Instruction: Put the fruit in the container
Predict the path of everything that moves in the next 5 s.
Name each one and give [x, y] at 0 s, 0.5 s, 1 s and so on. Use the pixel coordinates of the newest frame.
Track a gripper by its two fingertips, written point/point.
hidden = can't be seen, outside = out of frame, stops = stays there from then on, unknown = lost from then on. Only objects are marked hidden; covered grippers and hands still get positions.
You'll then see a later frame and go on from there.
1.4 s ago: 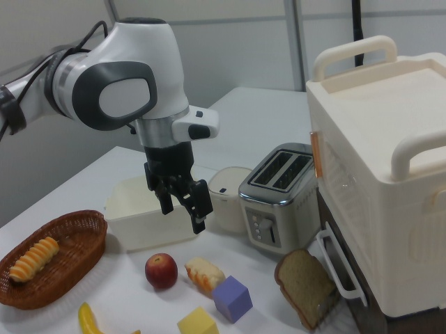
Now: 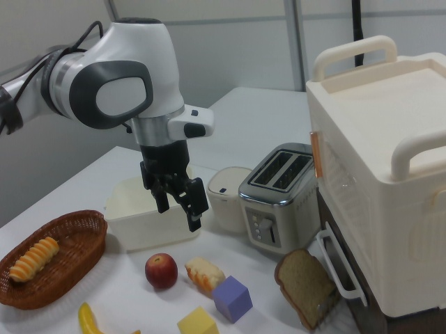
red apple: [161, 271] [161, 271] [161, 271] [161, 271] [161, 271] [161, 271] [161, 271] [160, 271] [158, 266] [149, 238] [149, 225]
gripper: [195, 229]/[166, 212] [196, 229]/[168, 212] [198, 228]/[169, 210] [198, 227]/[170, 210] [196, 228]/[167, 211] [171, 222]/[142, 211] [160, 235]/[130, 230] [167, 263]/[140, 263] [168, 267]/[146, 267] [158, 238]/[135, 238] [156, 211]/[133, 209]

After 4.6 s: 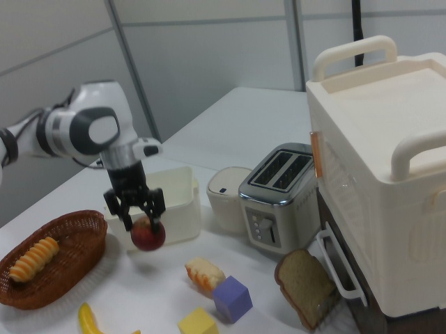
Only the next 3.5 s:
red apple: [148, 234] [149, 223] [150, 213] [150, 212] [148, 195] [151, 193] [157, 199] [163, 204]
gripper: [156, 231]/[133, 231] [157, 211]/[134, 209] [158, 211]/[135, 209] [158, 211]/[135, 209] [153, 192]/[135, 187] [154, 195]/[134, 188] [154, 191]/[133, 183] [149, 197]/[127, 188]

